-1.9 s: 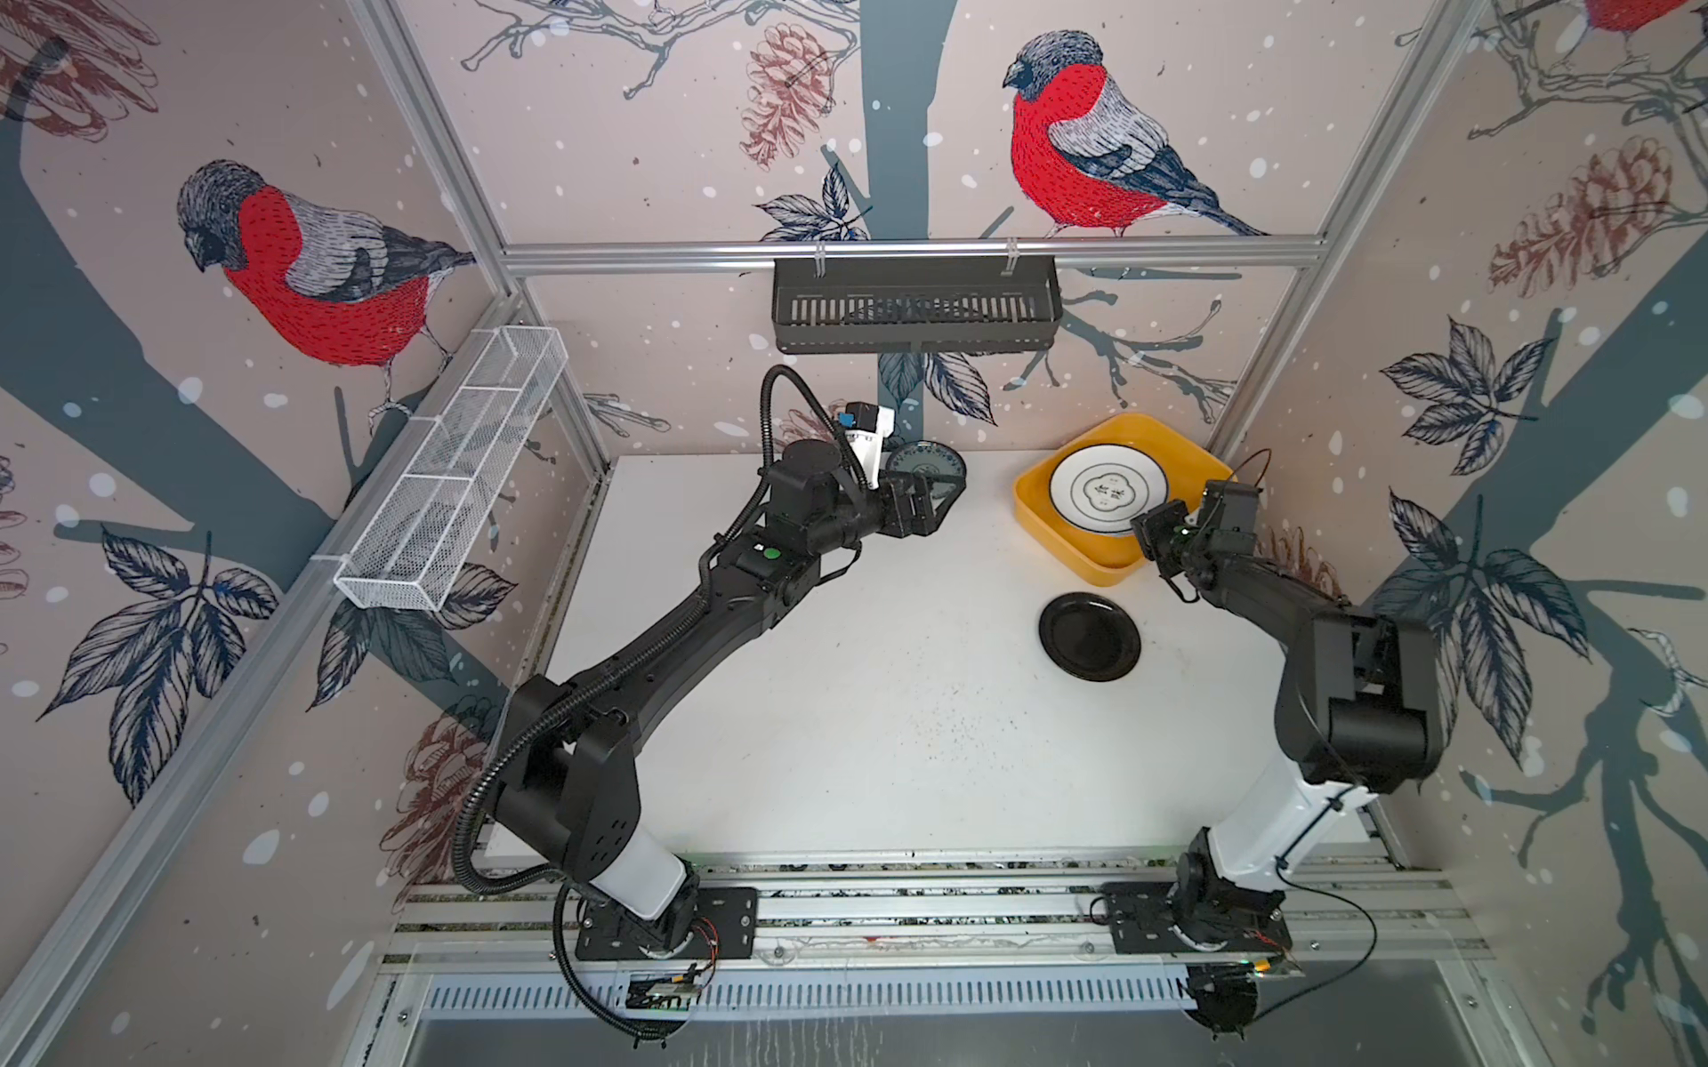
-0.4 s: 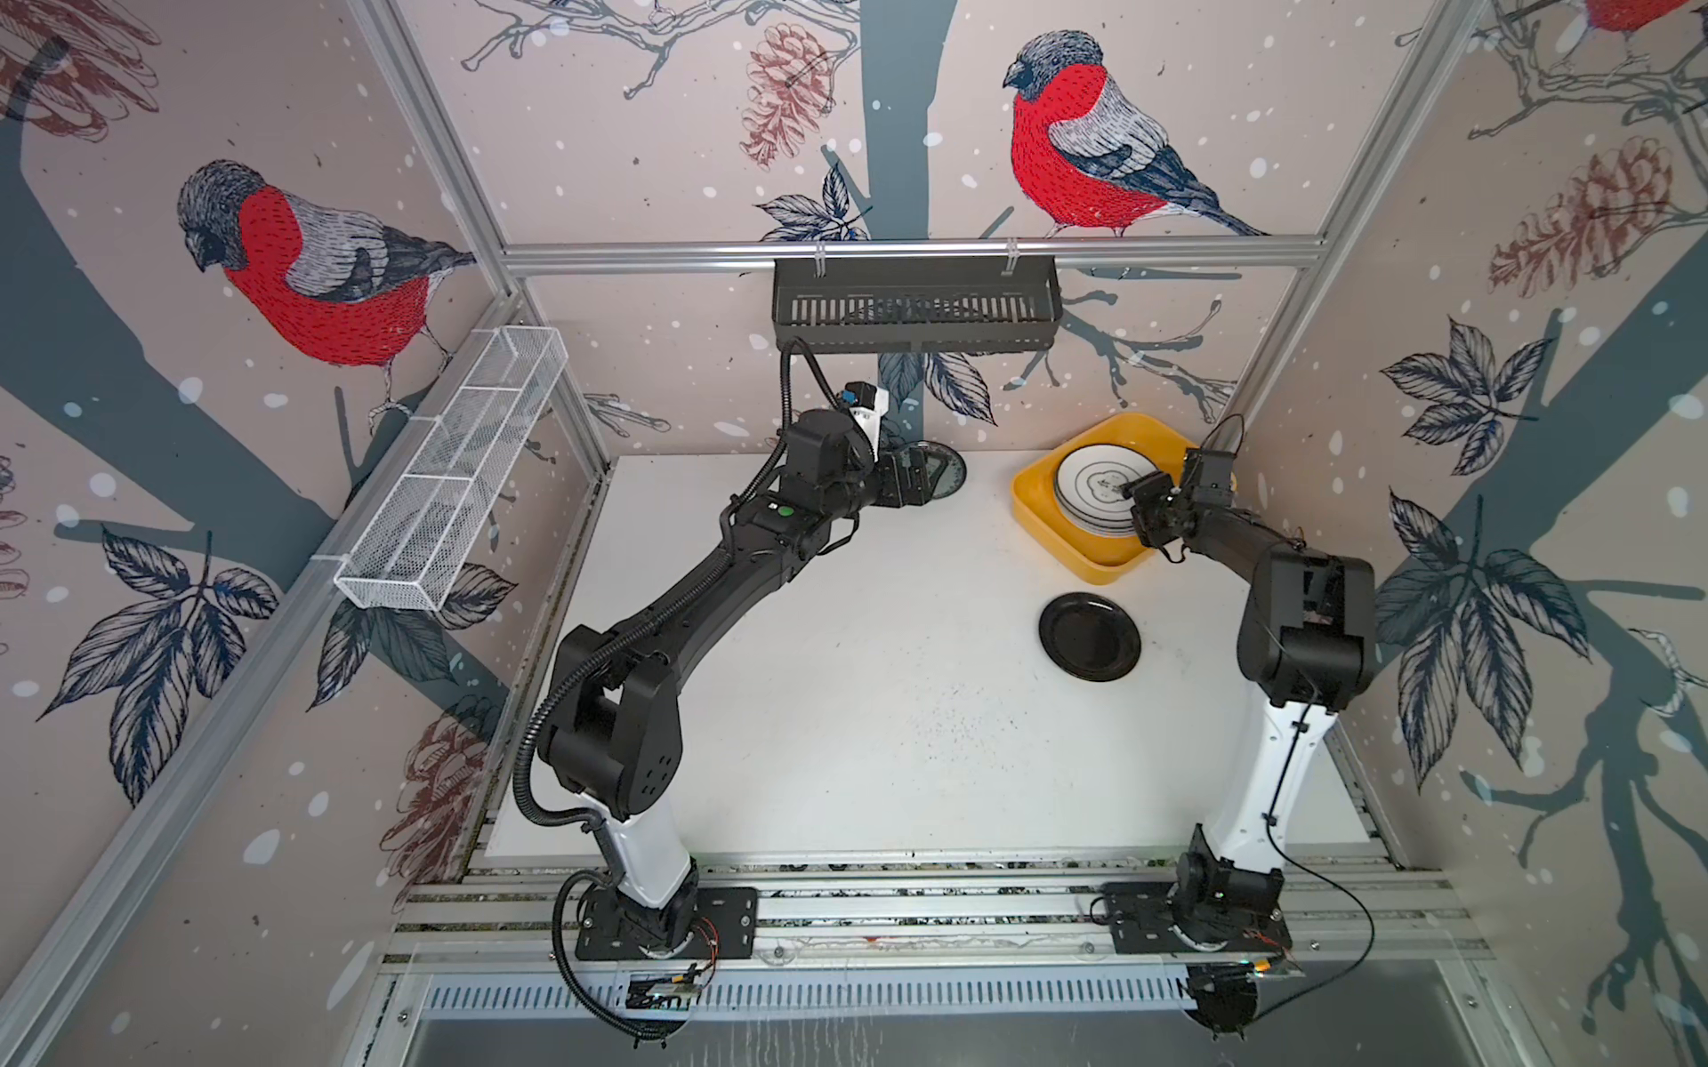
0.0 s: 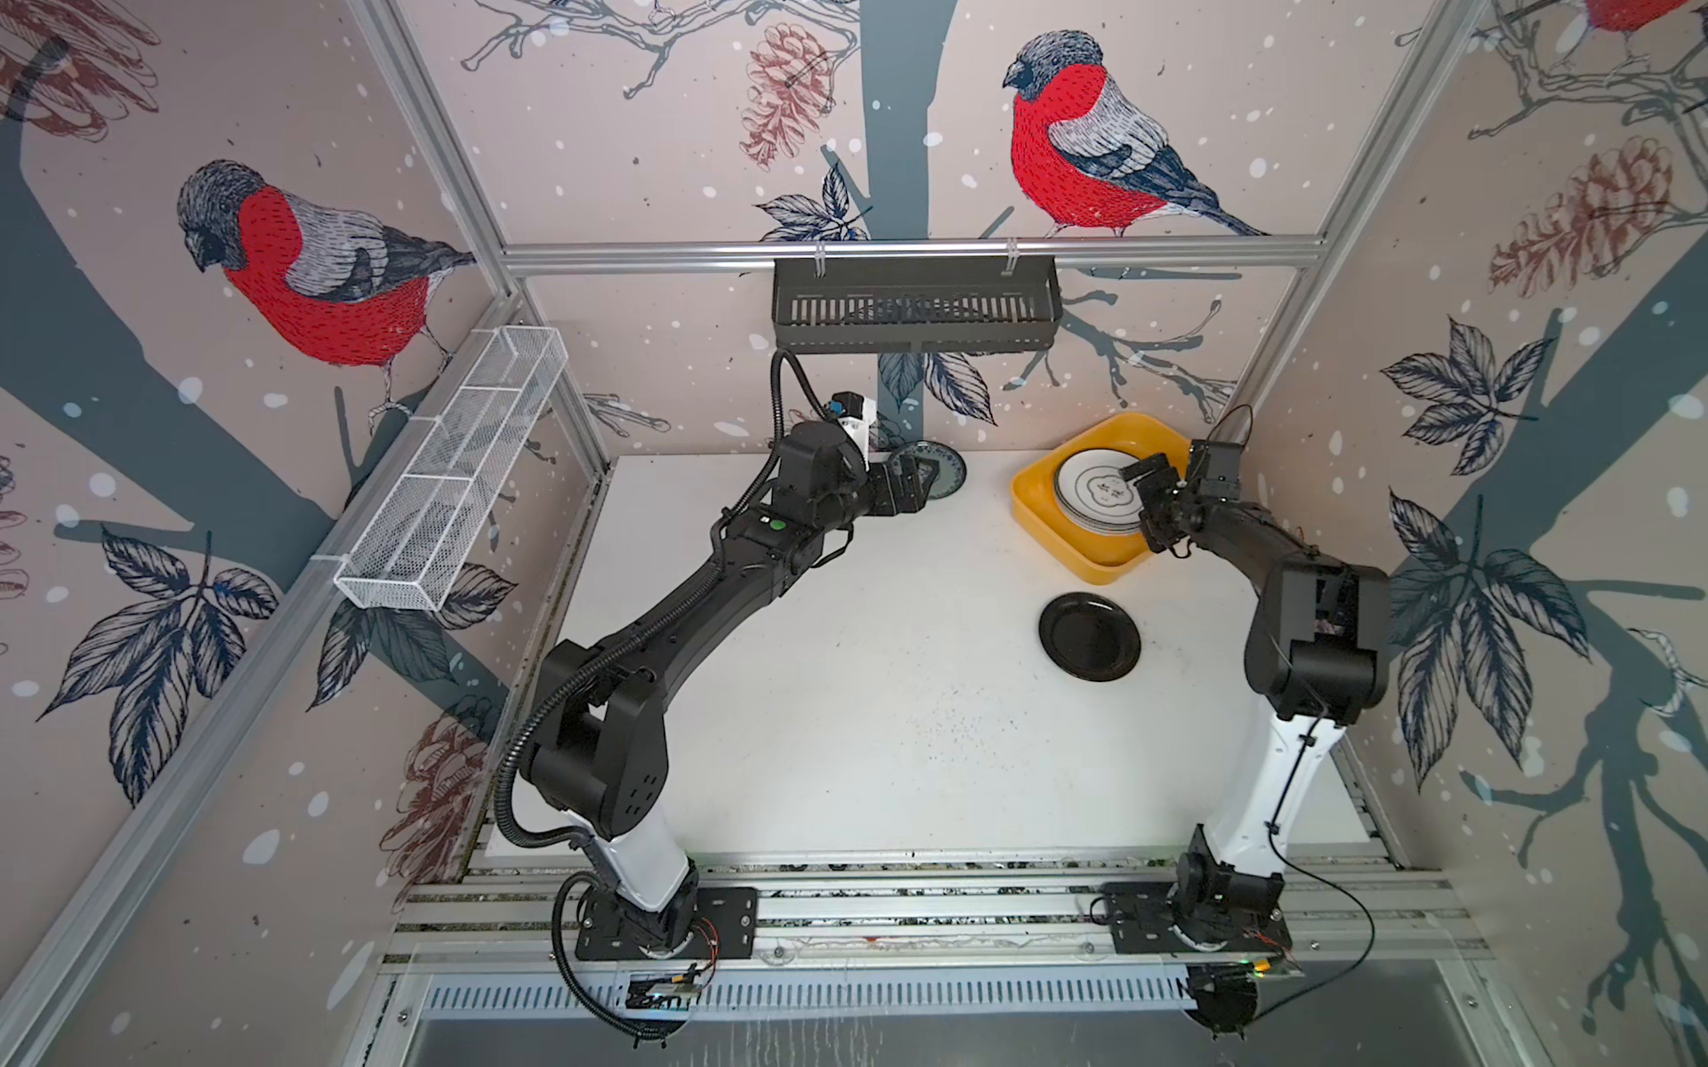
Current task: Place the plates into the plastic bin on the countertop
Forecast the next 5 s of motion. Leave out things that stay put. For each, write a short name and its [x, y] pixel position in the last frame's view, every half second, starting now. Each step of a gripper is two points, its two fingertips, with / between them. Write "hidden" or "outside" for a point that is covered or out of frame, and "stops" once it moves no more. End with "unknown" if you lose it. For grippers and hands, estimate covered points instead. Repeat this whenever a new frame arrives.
black plate: [1089, 635] [1089, 635] [1089, 635] [1089, 635] [1089, 635] [1089, 635] [1086, 640] [1062, 627] [1036, 588] [1009, 549] [999, 532]
robot's left gripper: [884, 468]/[937, 466] [868, 489]/[922, 482] [885, 520]/[933, 510] [992, 589]/[1031, 590] [1018, 628]/[1047, 630] [1039, 629]/[1054, 628] [1041, 630]/[1044, 629] [1016, 613]/[1018, 613] [971, 559]/[972, 558] [951, 534]/[953, 533] [951, 530]/[953, 529]
robot's right gripper: [1128, 466]/[1144, 516] [1122, 461]/[1141, 510] [1097, 478]/[1133, 519] [1150, 546]/[1190, 591] [1193, 569]/[1237, 619] [1201, 586]/[1247, 638] [1204, 591]/[1249, 644] [1189, 581]/[1231, 630] [1111, 551]/[1150, 582] [1040, 541]/[1069, 556] [1040, 541]/[1049, 547]

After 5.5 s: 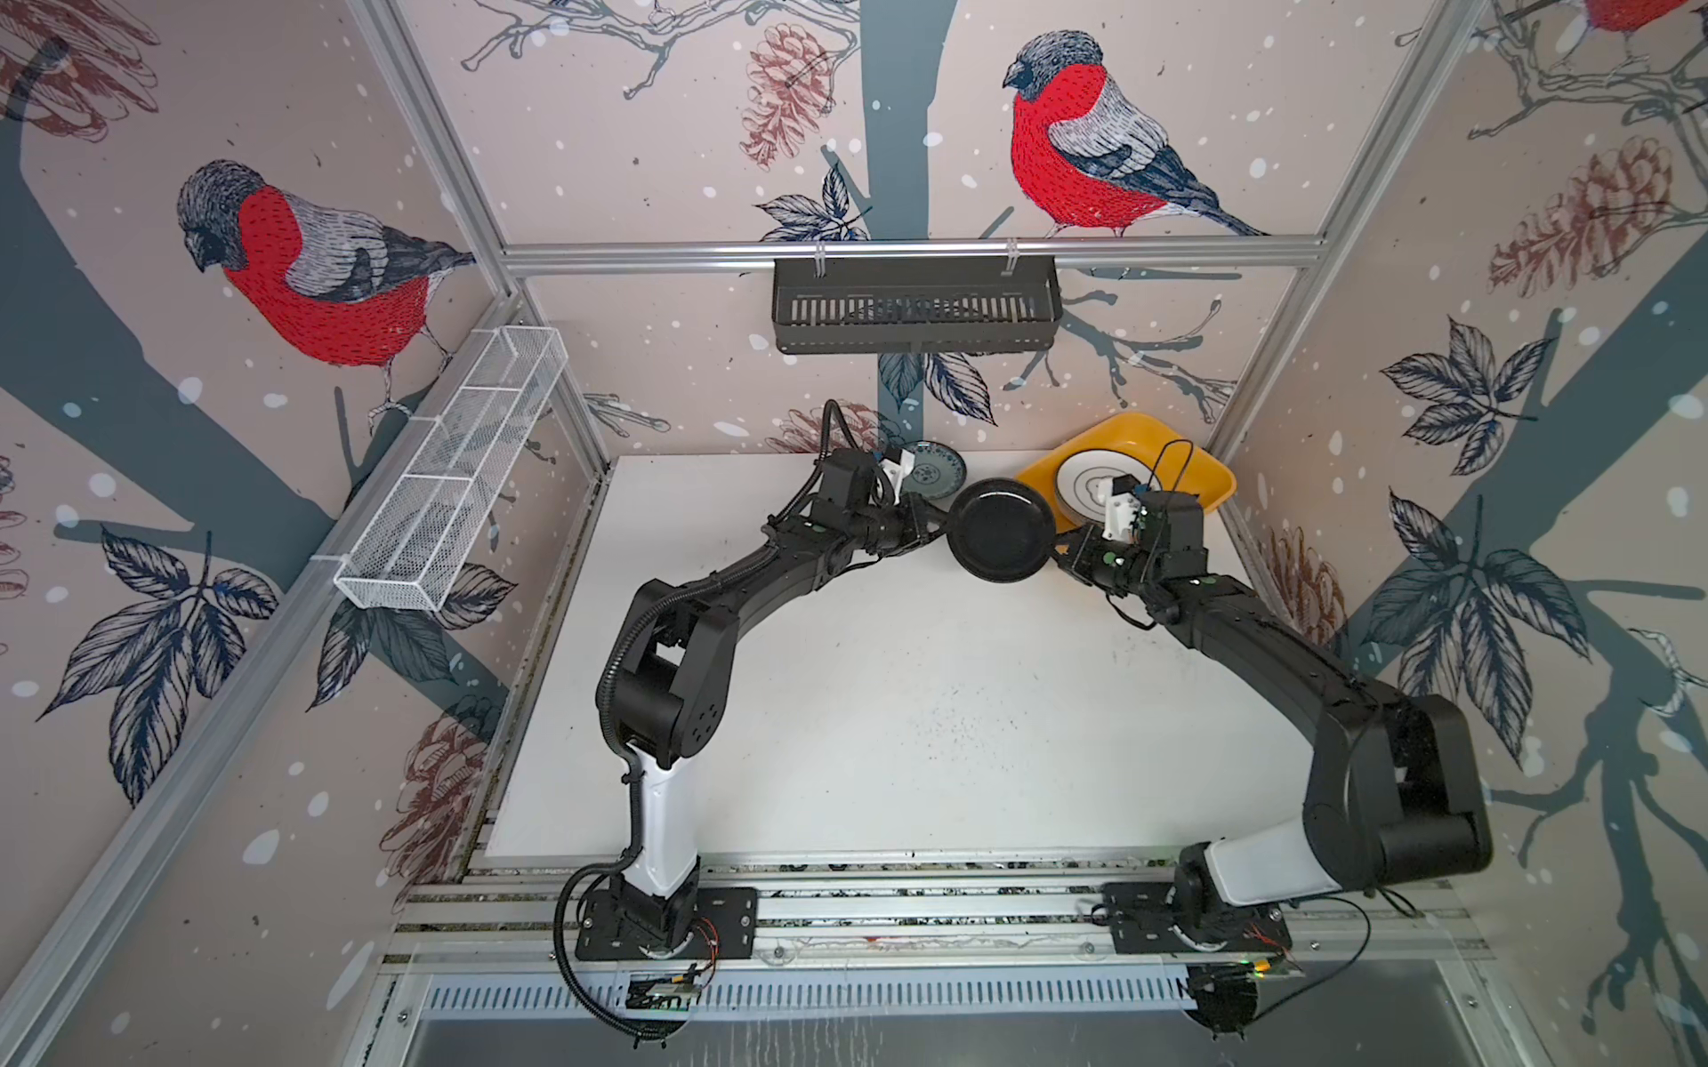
black plate: [1001, 531] [1007, 525] [1042, 497] [1092, 470] [1107, 472] [1107, 477] stops
robot's left gripper: [950, 525]/[956, 521] [913, 522]/[951, 513] [889, 508]/[937, 507] [883, 502]/[933, 502] [877, 486]/[928, 484] [874, 476]/[923, 471] [874, 473]/[923, 467] [863, 498]/[911, 490] [855, 521]/[902, 508] [856, 528]/[898, 503] [866, 514]/[898, 490]
robot's right gripper: [1043, 540]/[1044, 541] [1049, 540]/[1050, 541] [1083, 513]/[1084, 514] [1133, 491]/[1134, 492] [1145, 489]/[1146, 490] [1138, 494]/[1138, 496] [1132, 478]/[1146, 509] [1135, 463]/[1160, 503] [1096, 480]/[1135, 518] [1061, 490]/[1103, 518] [1079, 487]/[1125, 517]

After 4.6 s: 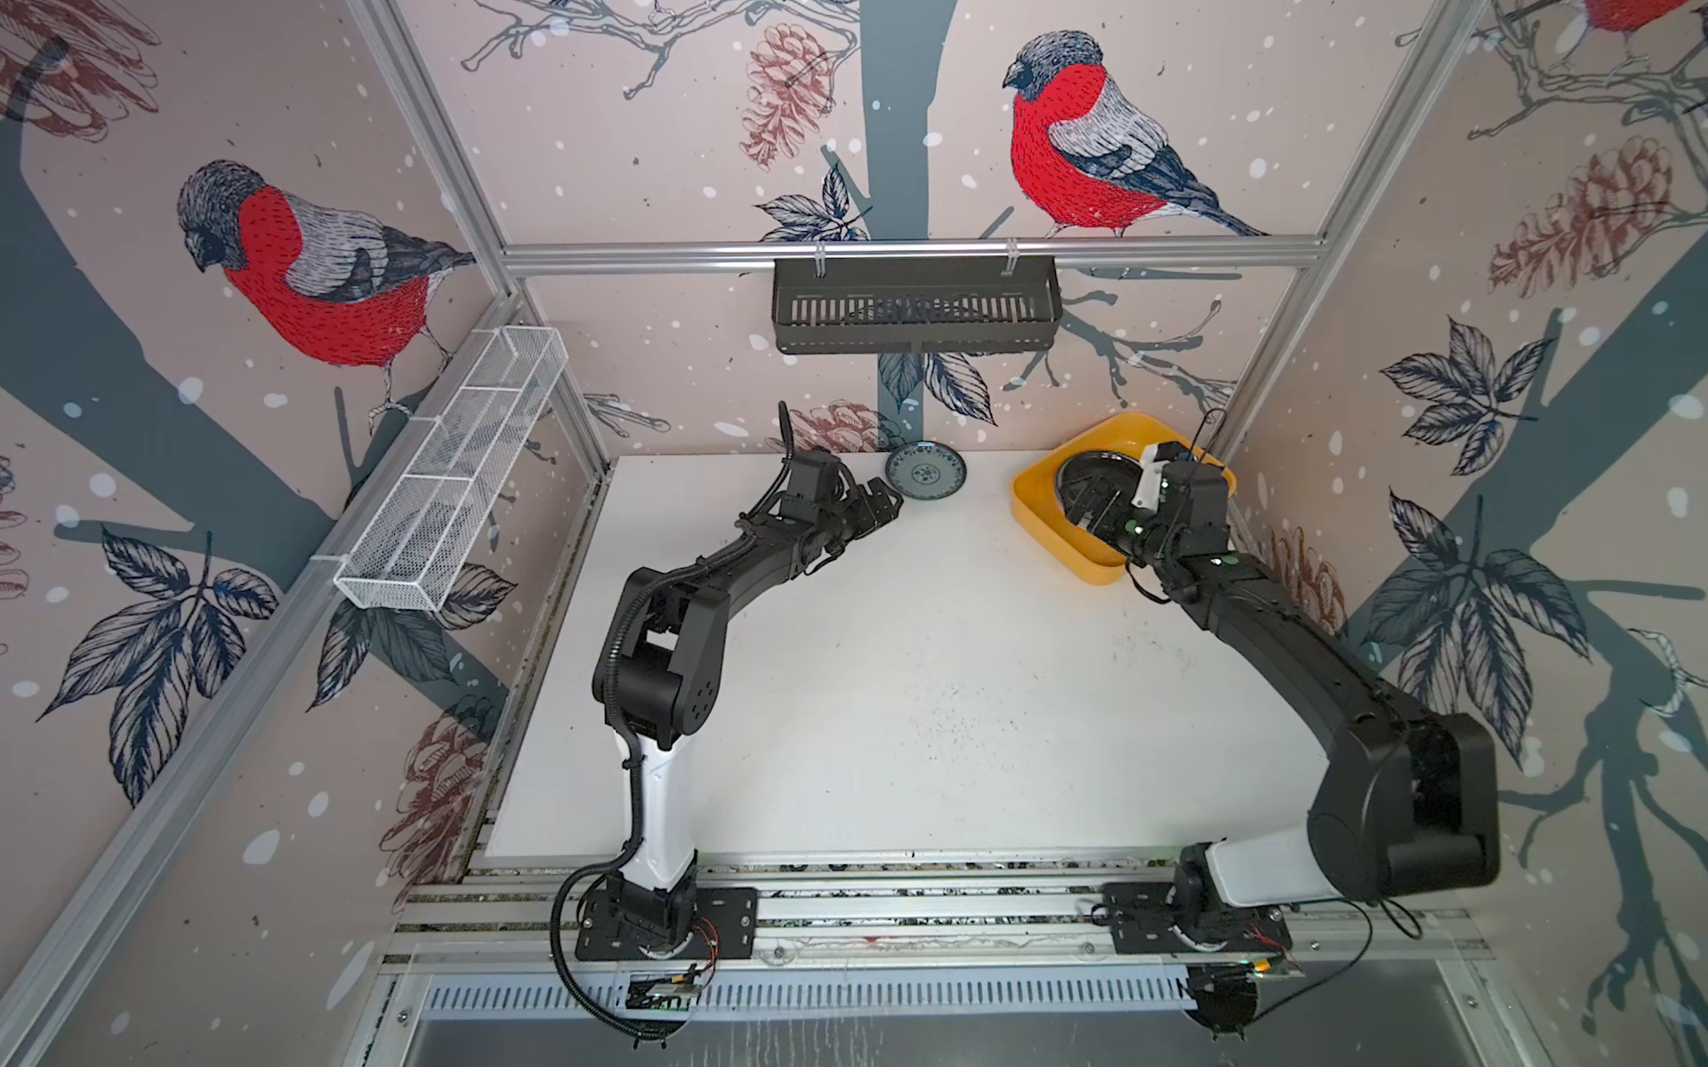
teal patterned plate: [923, 469] [923, 469] [923, 469] [928, 469] [931, 465] [933, 486] [936, 505] [939, 516] [936, 527] stops
robot's left gripper: [860, 523]/[900, 498] [868, 510]/[898, 487] [878, 500]/[900, 478] [898, 492]/[909, 475] [898, 487]/[900, 484] [897, 498]/[899, 496] [900, 520]/[901, 518] [892, 537]/[893, 536] [888, 536]/[889, 535] [884, 546]/[885, 545] [878, 537]/[888, 527]
robot's right gripper: [1063, 486]/[1106, 514] [1084, 486]/[1130, 517] [1103, 496]/[1149, 535] [1116, 495]/[1161, 538] [1128, 497]/[1174, 541] [1133, 504]/[1179, 547] [1096, 506]/[1140, 540] [996, 517]/[1029, 534] [971, 531]/[989, 541] stops

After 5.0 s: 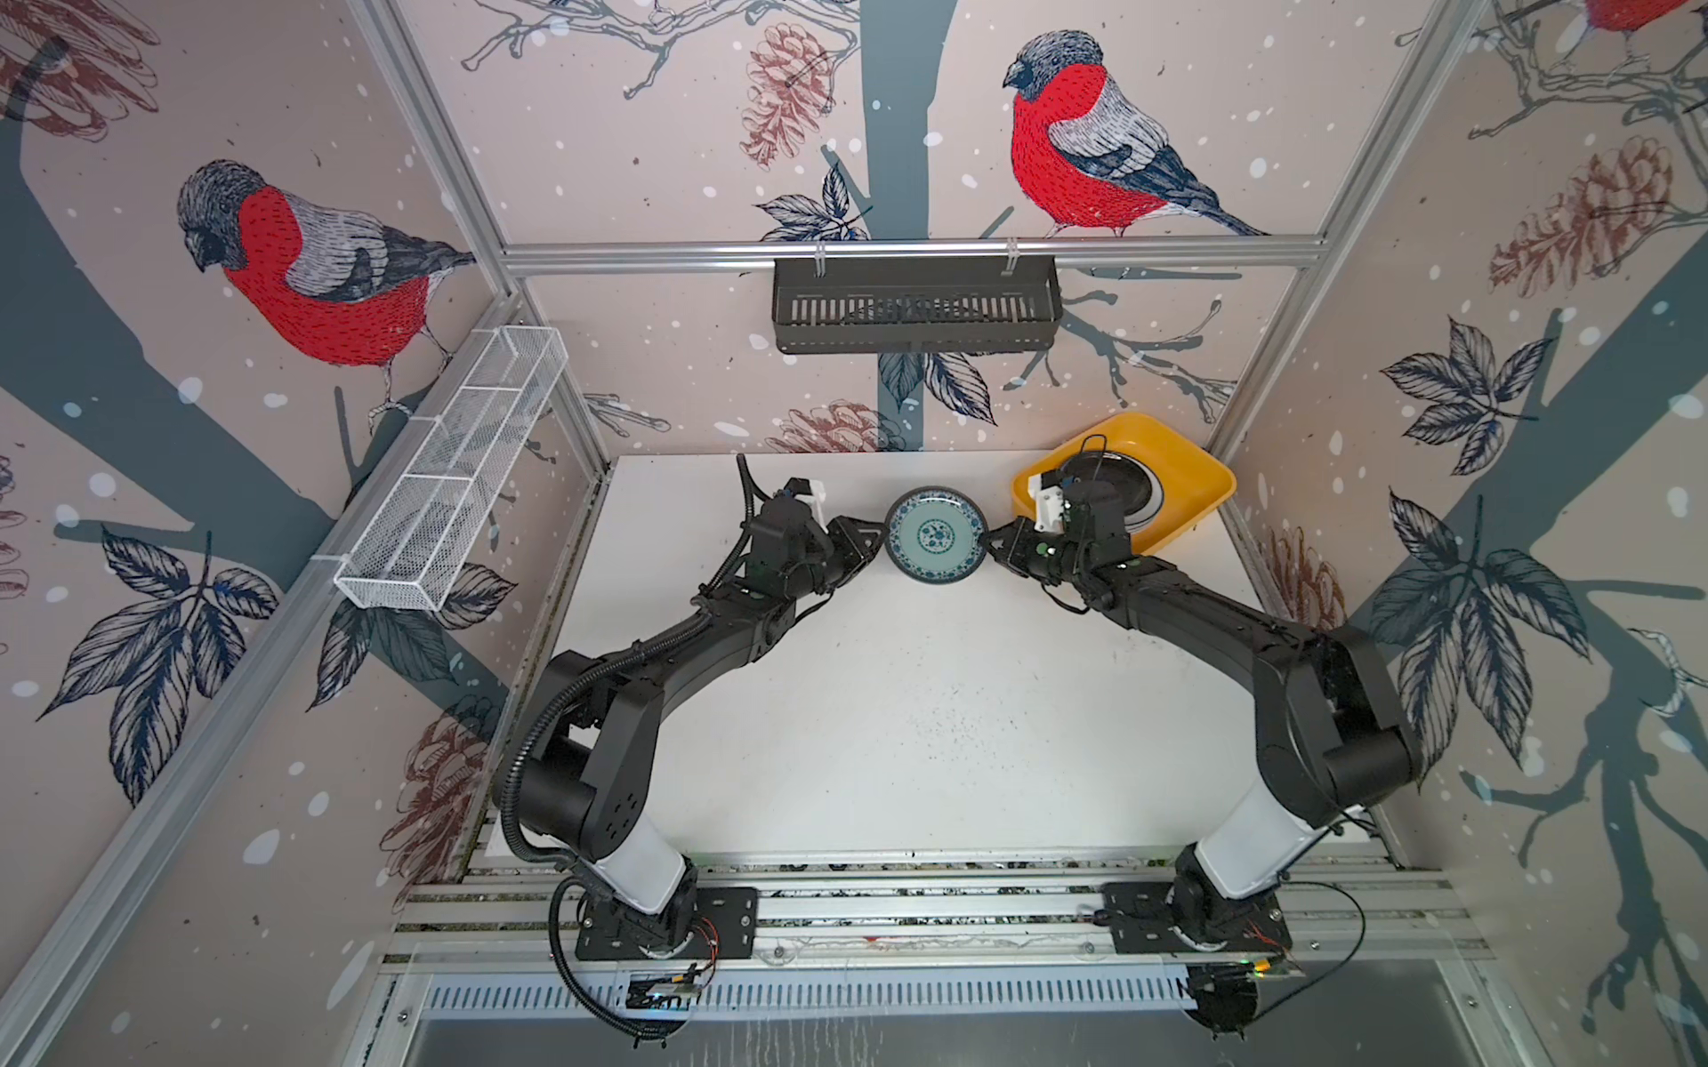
teal patterned plate: [934, 536] [991, 515] [1048, 494] [1099, 478] stops
robot's left gripper: [879, 536]/[887, 528] [856, 534]/[888, 513] [878, 509]/[922, 500] [890, 493]/[938, 489] [899, 473]/[948, 472] [899, 461]/[948, 459] [893, 464]/[939, 460] [888, 471]/[934, 465] [873, 485]/[921, 479] [833, 503]/[886, 496] [749, 539]/[808, 527]
robot's right gripper: [982, 536]/[983, 537] [1012, 524]/[1012, 525] [1095, 497]/[1096, 498] [1140, 491]/[1141, 492] [1149, 493]/[1150, 495] [1148, 492]/[1149, 493] [1139, 484]/[1146, 494] [1136, 471]/[1157, 499] [1124, 459]/[1159, 498] [1133, 488]/[1175, 528] [1169, 538]/[1222, 576]

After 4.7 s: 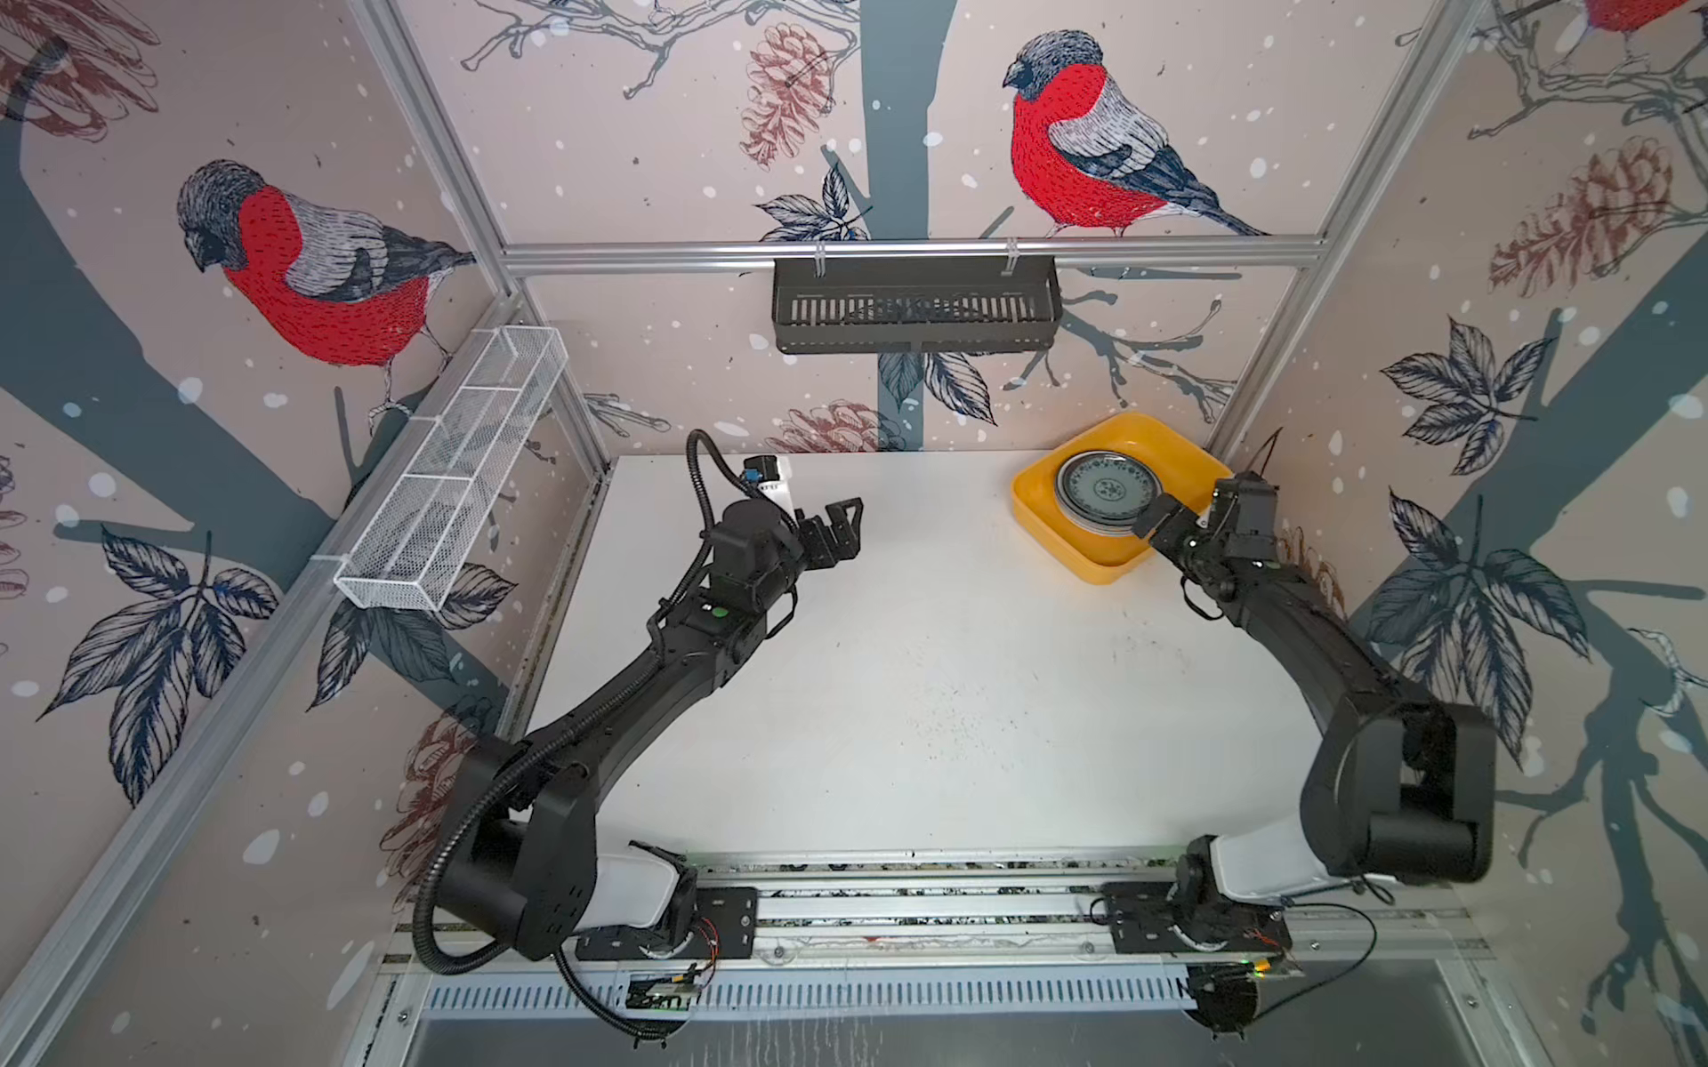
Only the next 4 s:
robot's left gripper: [803, 512]/[858, 502] [704, 565]/[768, 549] [635, 628]/[703, 603] [606, 667]/[671, 634] [628, 625]/[691, 603] [635, 616]/[699, 598] stops
robot's right gripper: [1145, 507]/[1191, 545] [1191, 553]/[1248, 593] [1204, 568]/[1261, 612] [1185, 584]/[1239, 627] [1189, 591]/[1247, 629] [1169, 594]/[1232, 620] [1137, 584]/[1202, 596] stops

